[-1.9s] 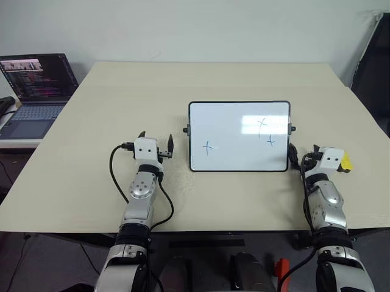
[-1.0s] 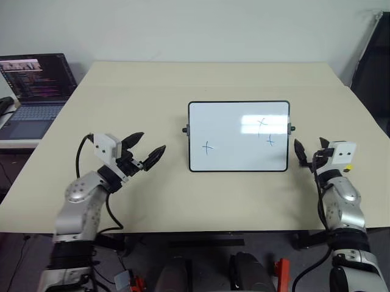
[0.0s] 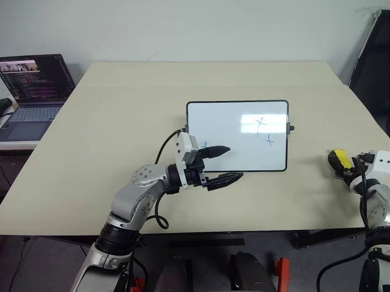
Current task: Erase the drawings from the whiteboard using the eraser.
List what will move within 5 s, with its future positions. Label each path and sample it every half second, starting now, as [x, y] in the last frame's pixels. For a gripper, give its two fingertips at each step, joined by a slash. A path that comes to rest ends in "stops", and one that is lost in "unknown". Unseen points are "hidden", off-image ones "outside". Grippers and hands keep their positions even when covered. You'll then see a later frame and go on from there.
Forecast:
yellow and black eraser: [341, 160] [341, 160] [342, 159] [296, 76] [212, 125] [209, 131] [210, 133] [211, 152] [212, 152] [233, 131] [302, 128]
left gripper: [230, 148]/[244, 174] [229, 147]/[243, 172] [229, 147]/[242, 172] [174, 141]/[190, 159] [169, 148]/[186, 165] [170, 147]/[187, 164] [169, 147]/[187, 164] [170, 145]/[187, 163] [171, 144]/[188, 162] [170, 140]/[187, 159] [164, 125]/[181, 147]
right gripper: [329, 155]/[355, 155] [329, 158]/[353, 156] [331, 151]/[345, 153] [276, 72]/[299, 75] [199, 130]/[210, 120] [198, 134]/[208, 125] [199, 136]/[209, 127] [201, 155]/[209, 147] [202, 155]/[210, 147] [221, 134]/[232, 126] [283, 133]/[301, 123]

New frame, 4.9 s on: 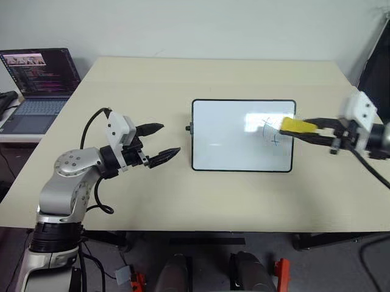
yellow and black eraser: [299, 127] [316, 136] [302, 118] [293, 107] [285, 109] [273, 113] [264, 120] [263, 124] [261, 127] [257, 134] [271, 132]
left gripper: [164, 125]/[181, 148] [166, 122]/[182, 146] [170, 123]/[186, 146] [173, 123]/[188, 147] stops
right gripper: [279, 131]/[297, 121] [297, 141]/[315, 131] [284, 119]/[304, 114] [277, 105]/[296, 104] [273, 104]/[289, 105] [262, 109]/[277, 110] [253, 117]/[267, 117] [251, 120]/[266, 121] [249, 124]/[264, 124] [244, 132]/[259, 131] [259, 129]/[273, 128]

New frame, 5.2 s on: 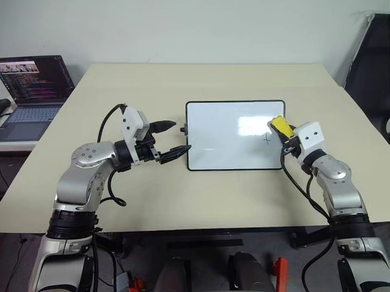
yellow and black eraser: [282, 127] [251, 135] [265, 135] [274, 127] [256, 148] [277, 142] [304, 134] [331, 134] [329, 135] [310, 127] [282, 125]
left gripper: [177, 123]/[191, 145] [177, 123]/[191, 145] [176, 125]/[191, 147] [177, 124]/[191, 147] [176, 123]/[191, 145] [171, 123]/[186, 144] [165, 121]/[181, 143] [160, 123]/[175, 145] [160, 123]/[175, 146] [164, 126]/[179, 149] [171, 132]/[185, 156]
right gripper: [270, 124]/[285, 124] [238, 134]/[253, 131] [252, 134]/[267, 131] [261, 126]/[275, 123] [243, 149]/[257, 144] [262, 143]/[279, 138] [287, 135]/[305, 130] [313, 134]/[333, 130] [310, 136]/[330, 131] [293, 126]/[312, 124] [269, 120]/[285, 122]

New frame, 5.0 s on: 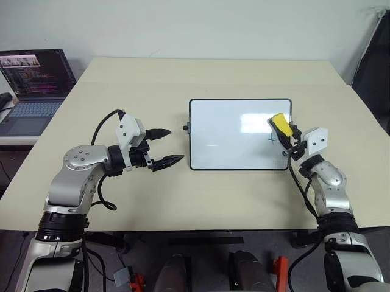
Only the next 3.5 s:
yellow and black eraser: [282, 125] [266, 141] [249, 154] [252, 156] [255, 158] [291, 144] [323, 153] [337, 156]
left gripper: [171, 132]/[185, 156] [170, 131]/[183, 155] [170, 130]/[183, 154] [172, 128]/[185, 152] [173, 127]/[187, 150] [183, 125]/[197, 148] [214, 137]/[225, 163] [223, 142]/[233, 170]
right gripper: [269, 120]/[285, 122] [255, 136]/[269, 137] [238, 151]/[251, 150] [241, 154]/[255, 152] [244, 156]/[258, 155] [279, 140]/[294, 141] [311, 148]/[326, 150] [325, 151]/[341, 153]

